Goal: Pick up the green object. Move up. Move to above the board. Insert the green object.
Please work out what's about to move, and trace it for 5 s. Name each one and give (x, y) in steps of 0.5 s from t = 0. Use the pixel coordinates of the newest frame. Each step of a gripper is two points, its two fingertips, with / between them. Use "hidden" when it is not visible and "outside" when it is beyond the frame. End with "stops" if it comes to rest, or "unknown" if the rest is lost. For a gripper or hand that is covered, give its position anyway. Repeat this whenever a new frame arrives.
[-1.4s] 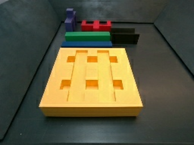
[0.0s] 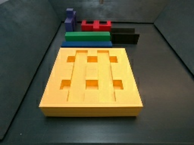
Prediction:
green rectangular bar: (88, 36) (88, 36) (88, 36) (88, 36) (88, 36) (88, 36) (88, 36) (88, 37) (88, 36) (87, 35) (86, 22)
white robot gripper: (102, 4)/(101, 0) (98, 14)/(98, 9) (95, 24)/(95, 17) (88, 33)/(89, 24) (86, 39)/(87, 30) (87, 41)/(88, 33) (86, 41)/(87, 36) (86, 41)/(86, 37) (86, 41)/(87, 37) (86, 39)/(86, 35) (85, 26)/(85, 22)

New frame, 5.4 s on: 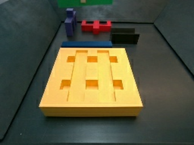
green rectangular bar: (85, 1) hidden hidden hidden hidden hidden (75, 4) (78, 19) (81, 44) (84, 61) (80, 66)
white robot gripper: (83, 3)/(84, 0) outside outside outside outside outside (66, 5)/(89, 6) (68, 21)/(90, 21) (71, 47)/(92, 48) (75, 63)/(93, 63) (71, 67)/(89, 68)

